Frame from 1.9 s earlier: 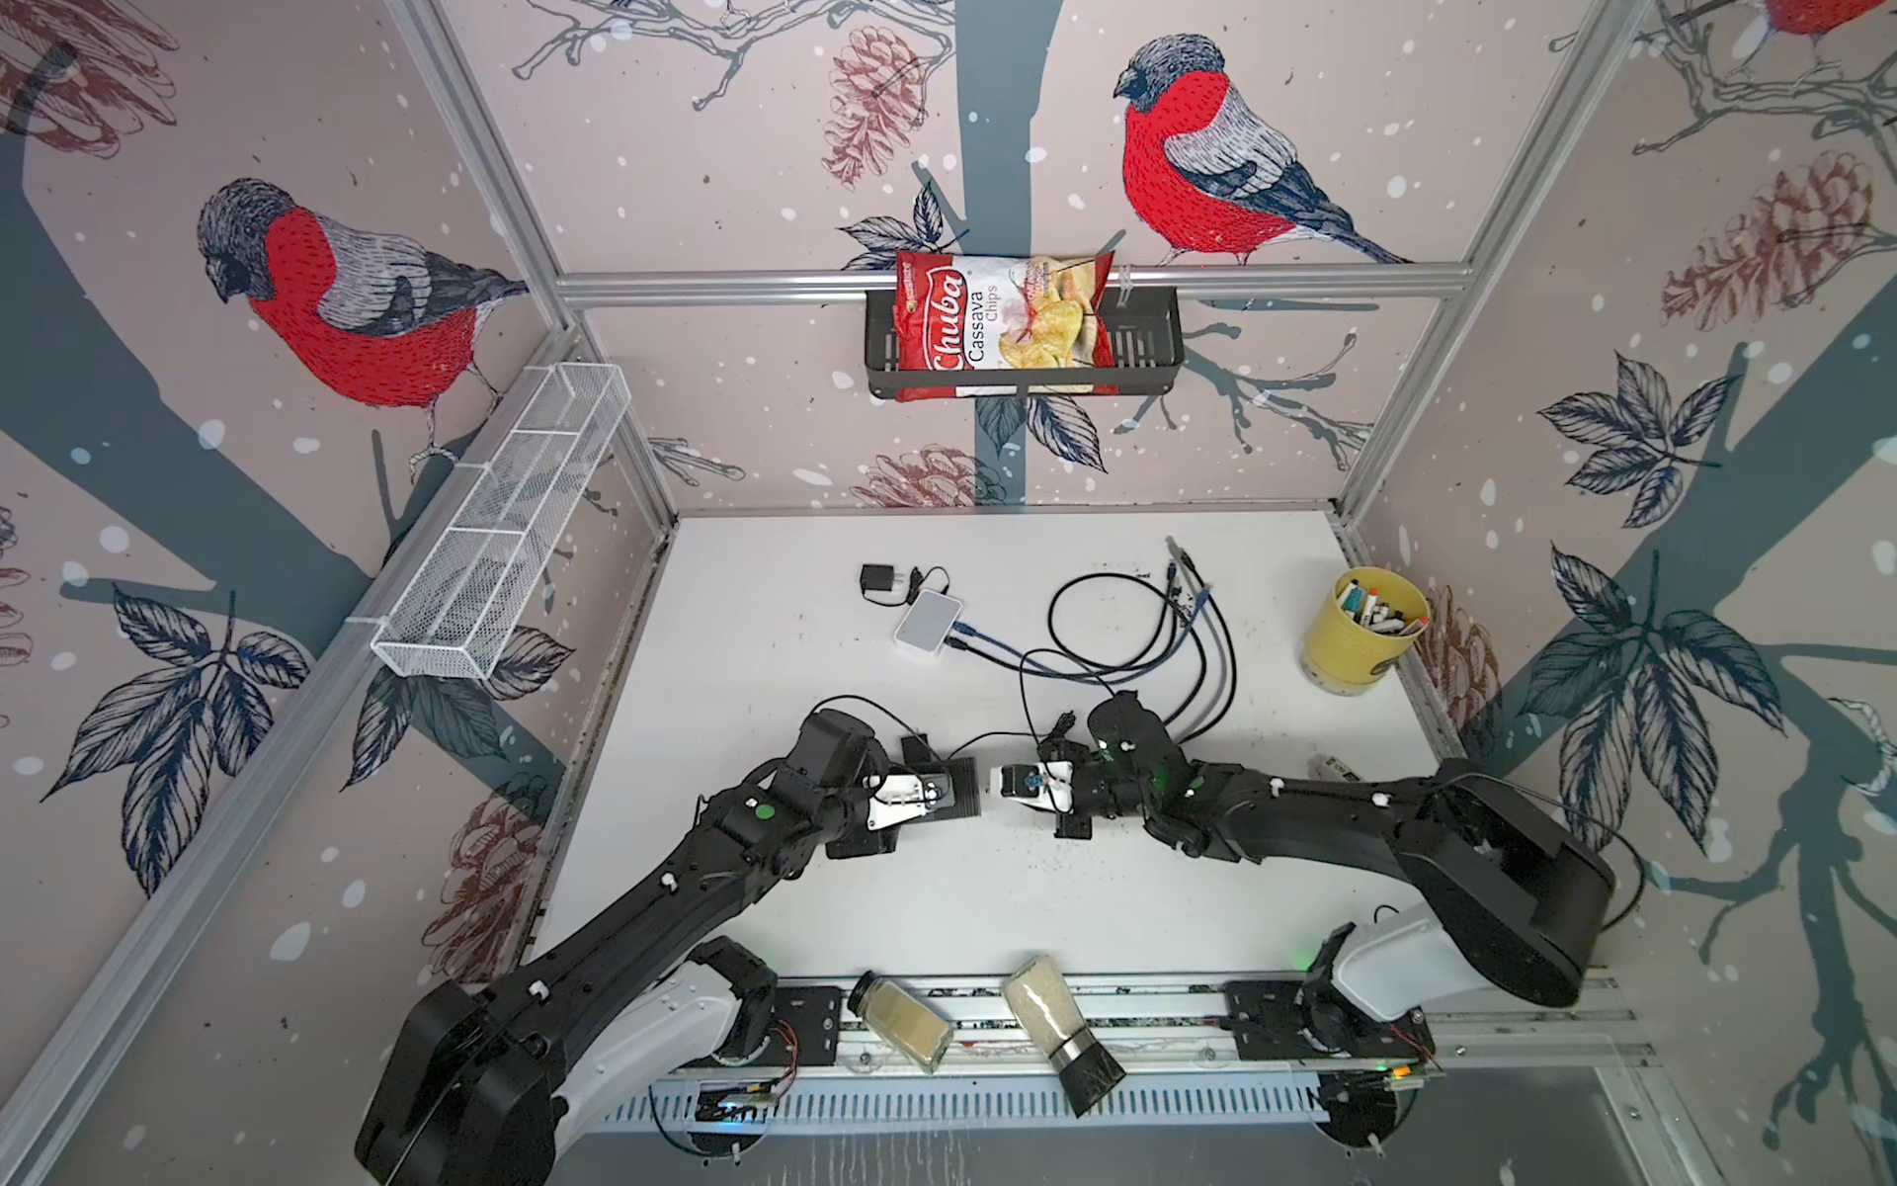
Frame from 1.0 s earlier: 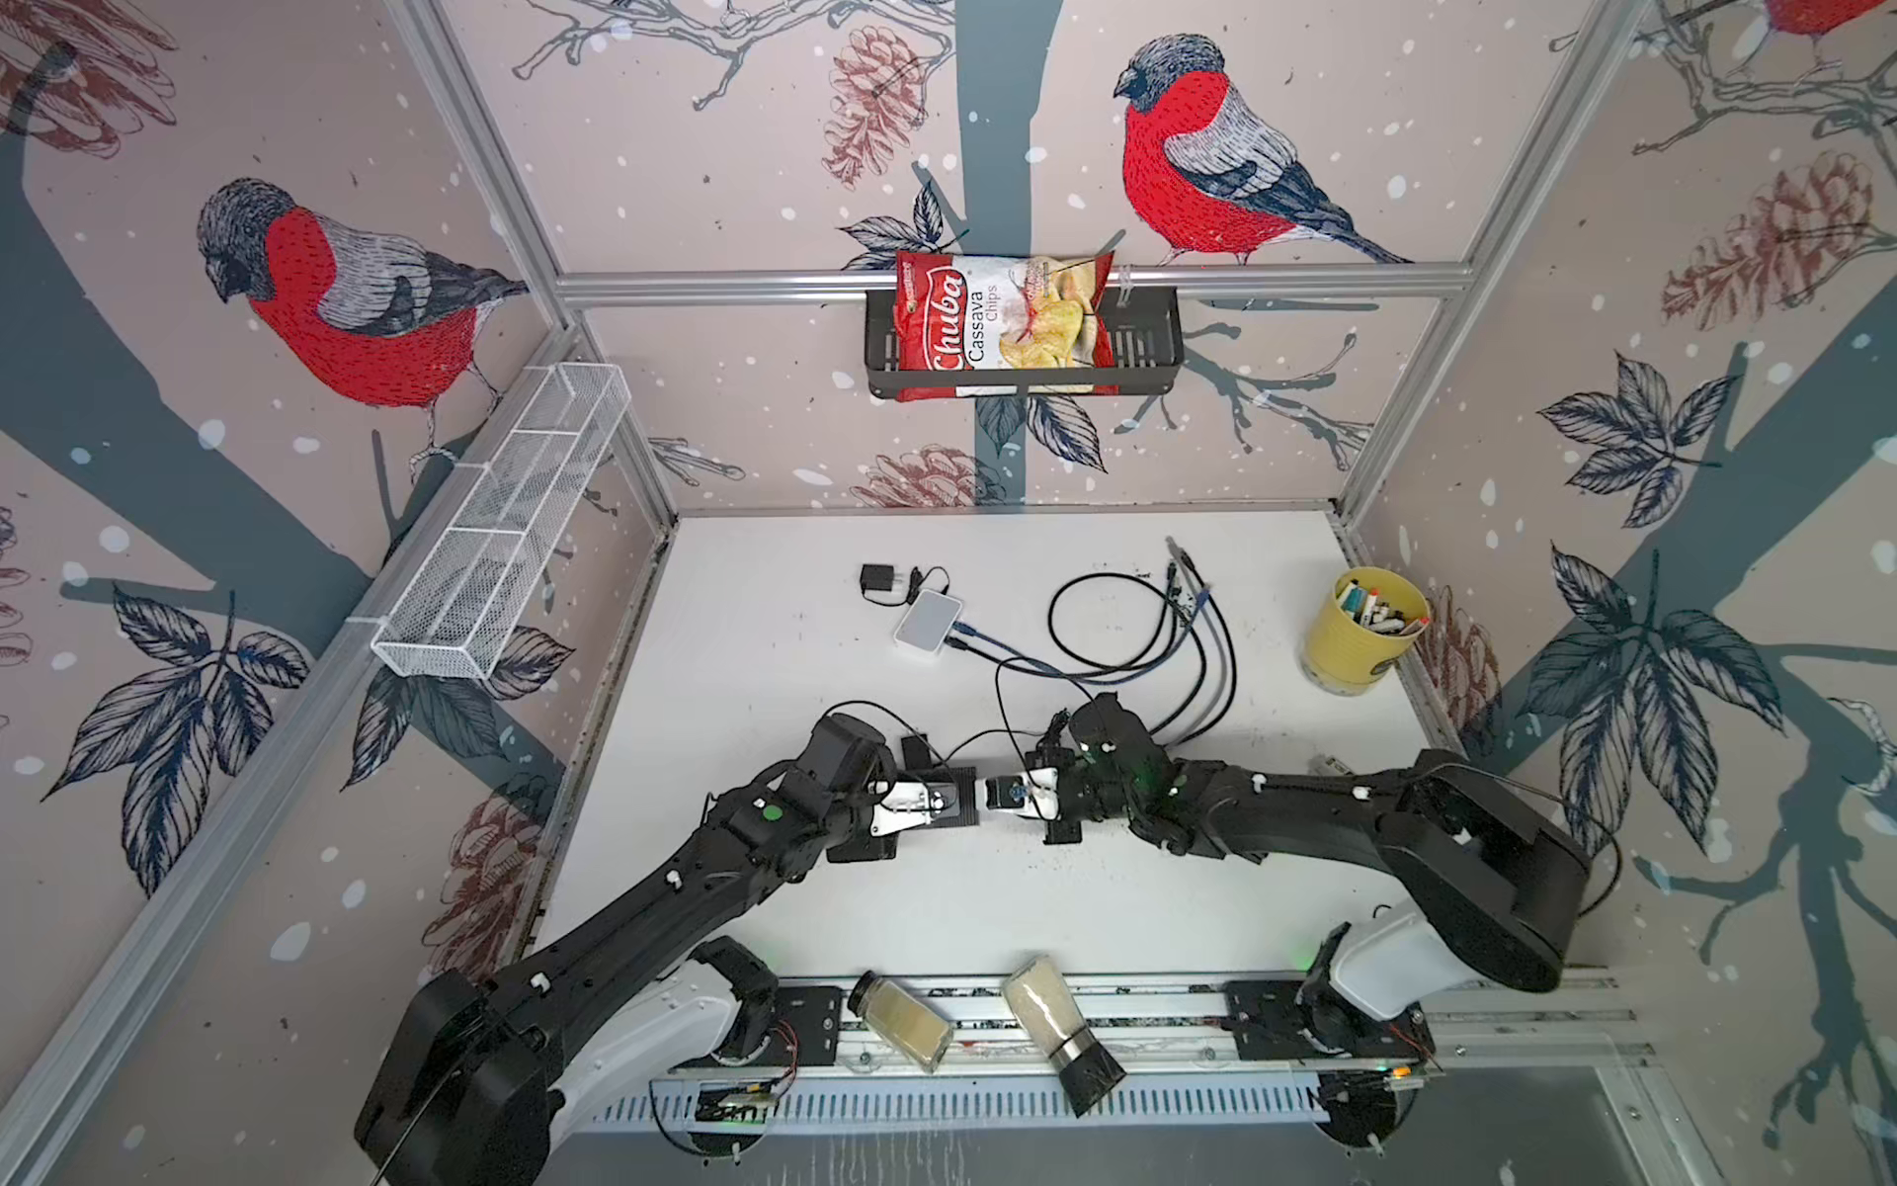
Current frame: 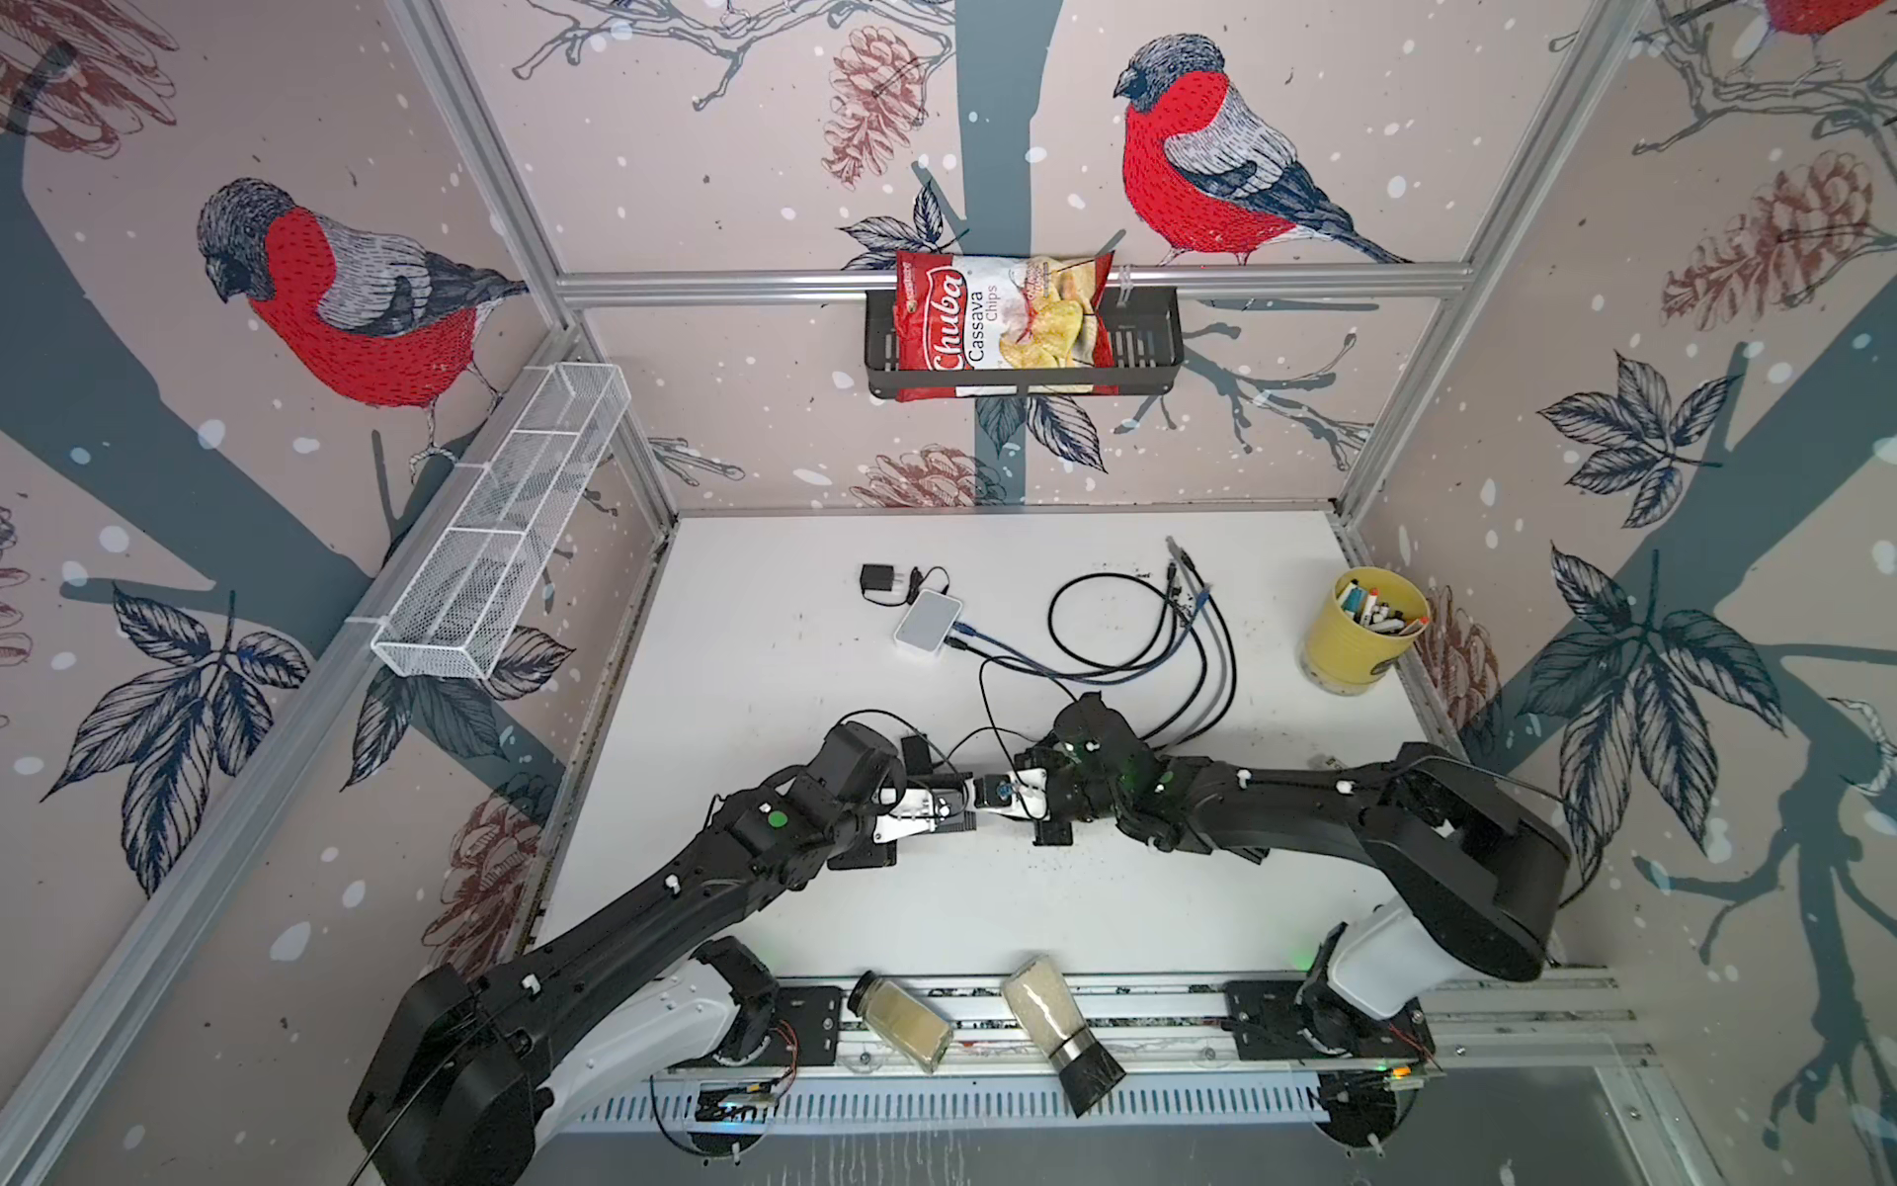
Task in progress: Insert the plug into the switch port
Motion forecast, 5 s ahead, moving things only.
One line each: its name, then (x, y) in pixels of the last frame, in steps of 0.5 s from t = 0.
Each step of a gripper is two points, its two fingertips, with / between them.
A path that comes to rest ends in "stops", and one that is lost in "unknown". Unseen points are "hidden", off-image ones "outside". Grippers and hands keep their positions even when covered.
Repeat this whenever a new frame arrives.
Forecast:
black network switch: (904, 812) (907, 818) (923, 831) (944, 798) (925, 766) (910, 743) (904, 726) stops
small black power adapter: (916, 753) (916, 756) (925, 751) (1014, 723) (1022, 699) (1007, 687) (990, 679) stops
robot's left gripper: (892, 778)/(896, 833) (892, 786)/(899, 840) (909, 800)/(915, 853) (915, 778)/(929, 826) (893, 755)/(918, 794) (871, 742)/(905, 772) (851, 724)/(909, 761) (844, 643)/(915, 668) (856, 659)/(927, 666) (852, 690)/(922, 691) (810, 702)/(882, 689)
robot's right gripper: (977, 808)/(977, 804) (981, 807)/(981, 804) (995, 790)/(996, 773) (1025, 701)/(1034, 681) (1038, 665)/(1053, 645) (1035, 662)/(1050, 642) (1045, 688)/(1056, 666) (1075, 721)/(1080, 700) (1076, 732)/(1078, 712) (1079, 745)/(1079, 726) (1072, 742)/(1072, 738)

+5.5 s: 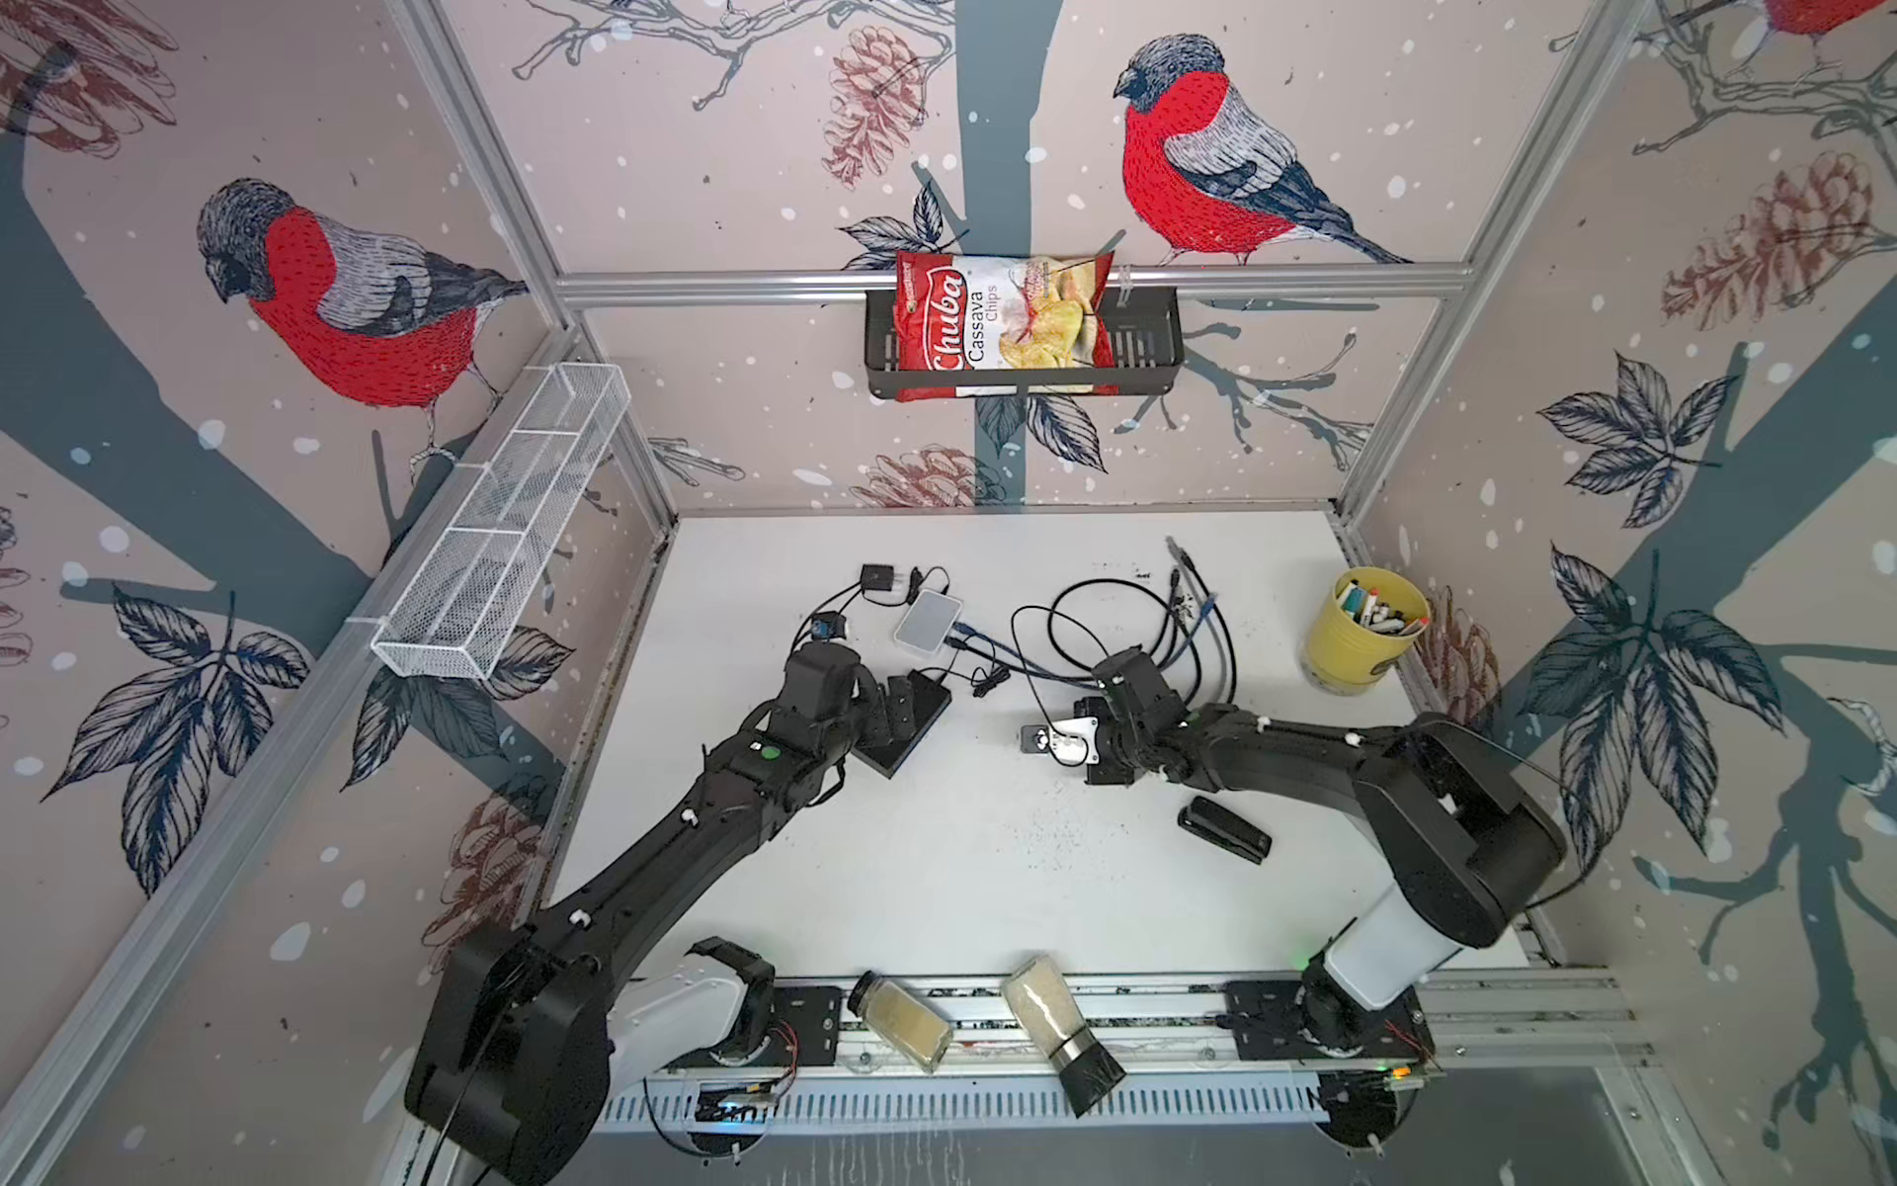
small black power adapter: (990, 679) (990, 679) (990, 679) hidden hidden hidden hidden hidden (871, 700) (869, 697) hidden
robot's left gripper: (838, 695)/(907, 688) (915, 713)/(964, 716) (975, 702)/(1002, 707) (978, 679)/(1007, 698) (985, 691)/(1008, 725) (1011, 706)/(1027, 736) (1023, 711)/(1032, 727) stops
robot's right gripper: (1066, 741)/(1066, 739) (1064, 718)/(1064, 716) (1062, 723)/(1062, 721) (1069, 726)/(1070, 724) (1072, 719)/(1073, 717) (1072, 717)/(1072, 715) (1069, 720)/(1069, 718) (1070, 718)/(1070, 716) (1069, 722)/(1070, 720) (1069, 709)/(1069, 707) (1063, 708)/(1066, 693)

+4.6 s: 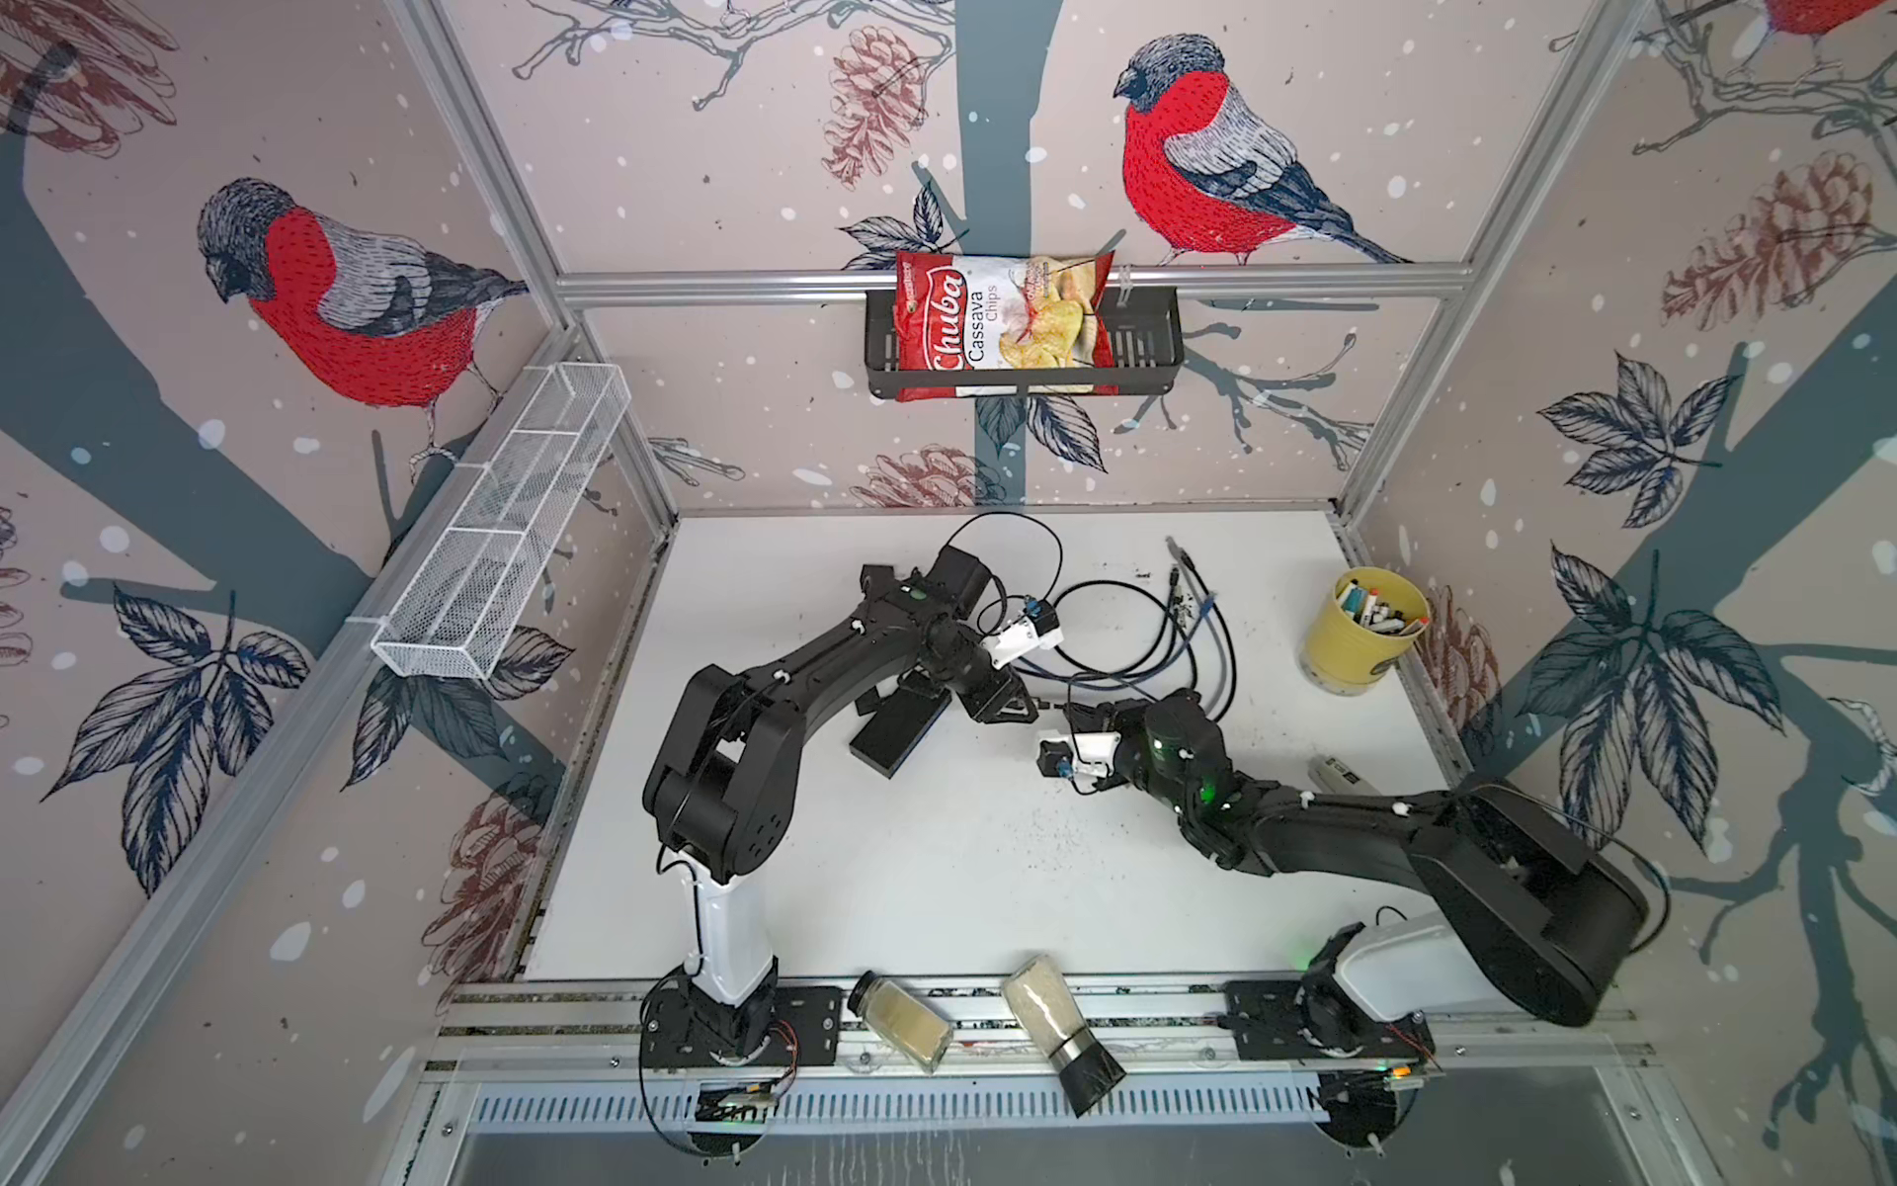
robot's right gripper: (1069, 709)/(1069, 707) (1062, 707)/(1065, 692) (1074, 706)/(1078, 687) (1058, 707)/(1061, 686) (1040, 738)/(1039, 716) (1032, 742)/(1030, 729) (1033, 741)/(1032, 736) (1052, 730)/(1052, 725) stops

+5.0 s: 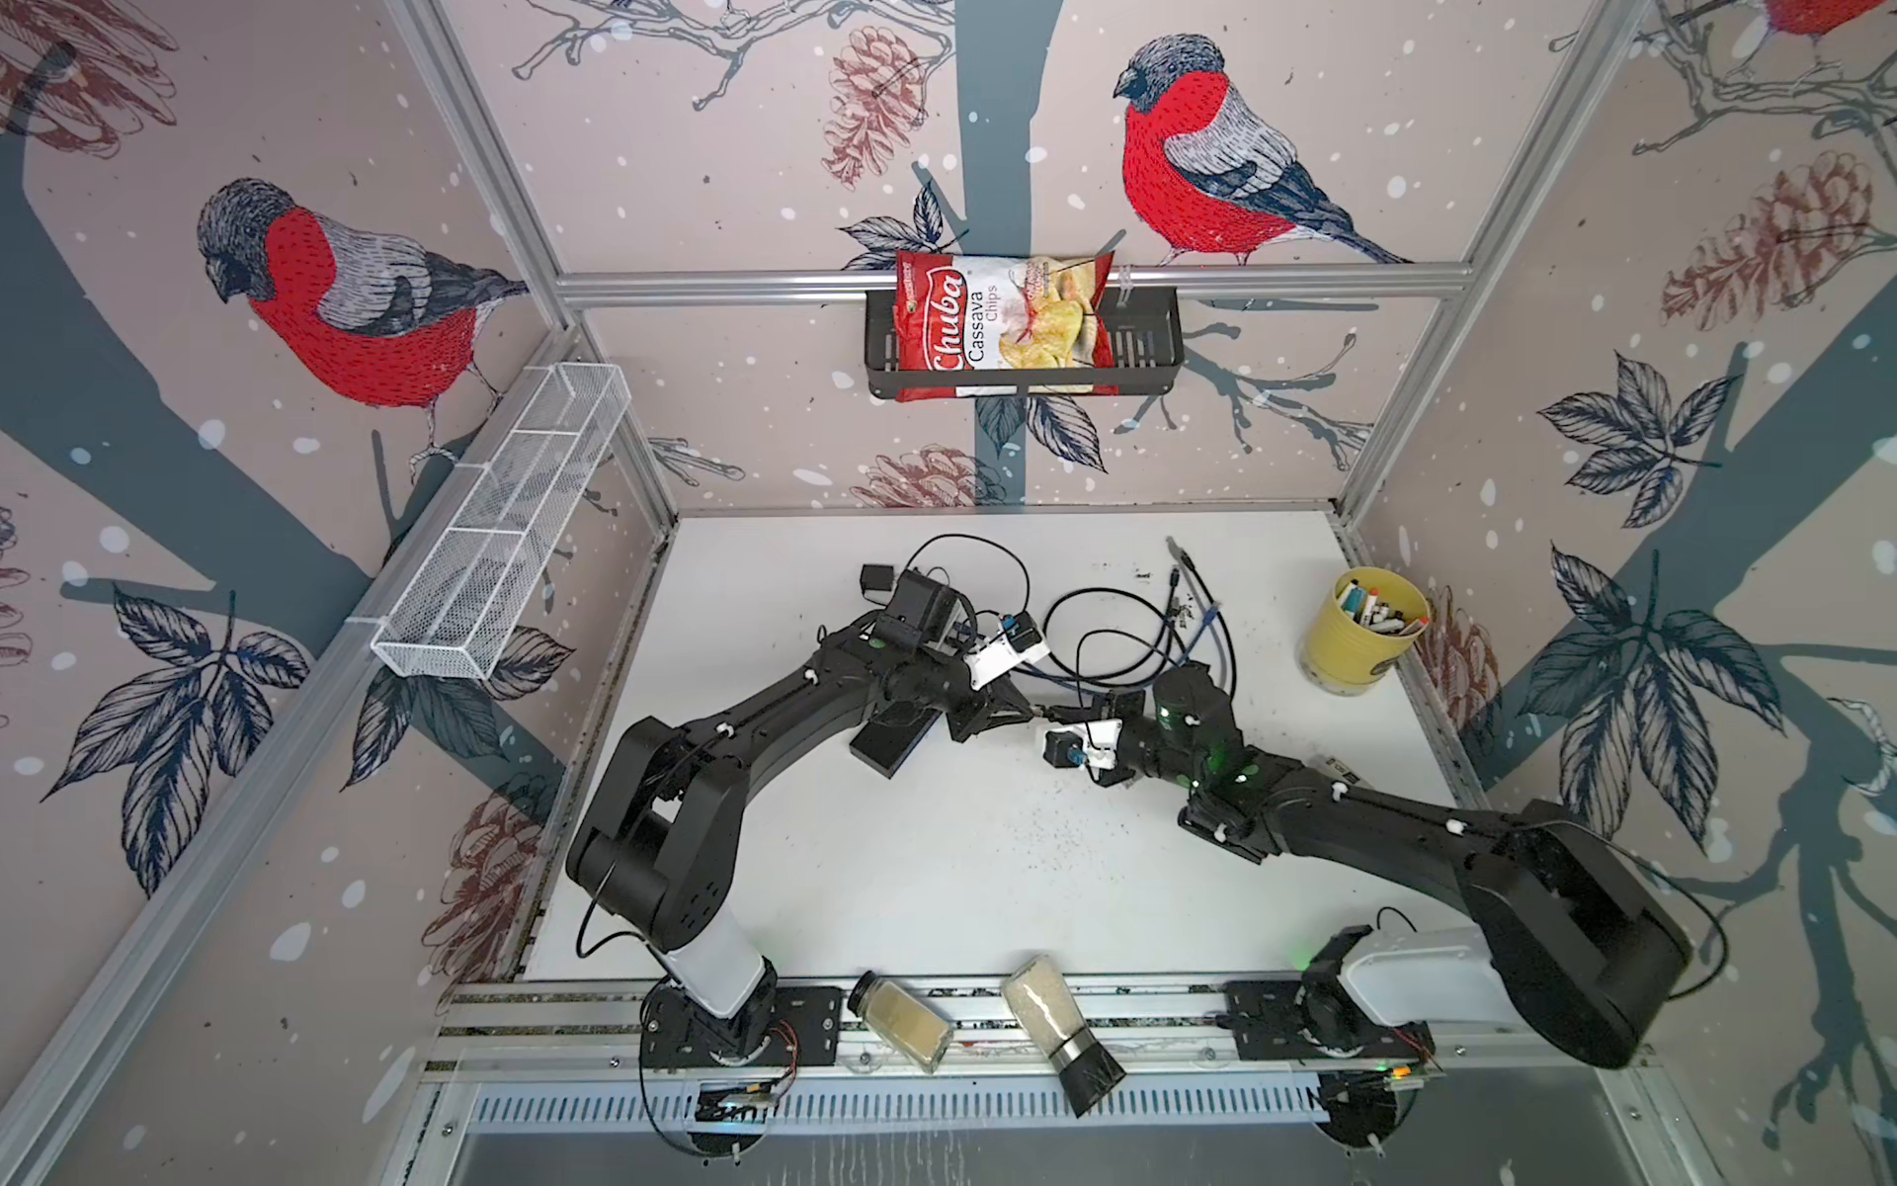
robot's left gripper: (1028, 707)/(1032, 716) (1029, 707)/(1031, 714) (1013, 716)/(1015, 725) (1012, 737)/(1013, 746) (1014, 731)/(1015, 740) (1015, 730)/(1016, 739) (1013, 728)/(1014, 738) (1006, 704)/(1010, 722) (967, 638)/(986, 657) (912, 673)/(953, 677) (898, 685)/(933, 682)
robot's right gripper: (1053, 715)/(1054, 710) (1052, 718)/(1054, 706) (1057, 722)/(1058, 694) (1052, 740)/(1051, 713) (1044, 751)/(1042, 727) (1032, 741)/(1030, 722) (1027, 740)/(1026, 732) (1030, 731)/(1029, 724) (1020, 726)/(1022, 720) (998, 748)/(1000, 742) (979, 730)/(982, 725)

